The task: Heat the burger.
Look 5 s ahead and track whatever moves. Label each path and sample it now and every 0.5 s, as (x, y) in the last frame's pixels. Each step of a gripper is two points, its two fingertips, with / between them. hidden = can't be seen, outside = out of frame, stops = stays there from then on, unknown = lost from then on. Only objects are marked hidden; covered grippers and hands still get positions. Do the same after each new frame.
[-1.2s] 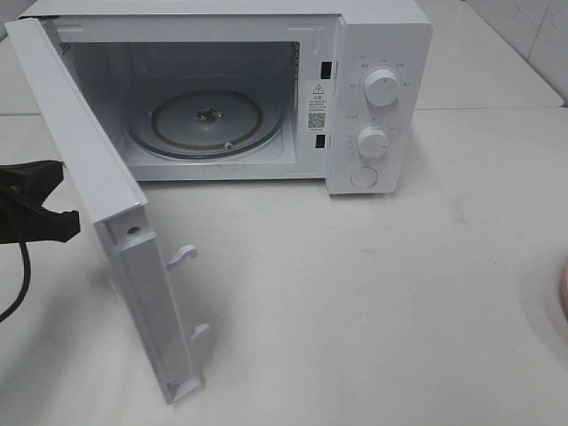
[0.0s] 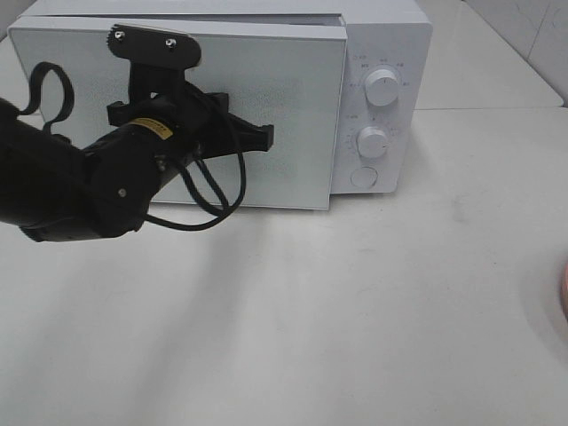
black robot gripper: (272, 137)/(227, 101) (299, 132)/(252, 100) (318, 127)/(270, 96) (273, 162)/(229, 121) (226, 199)/(186, 149) (197, 222)/(160, 165) outside outside outside outside outside

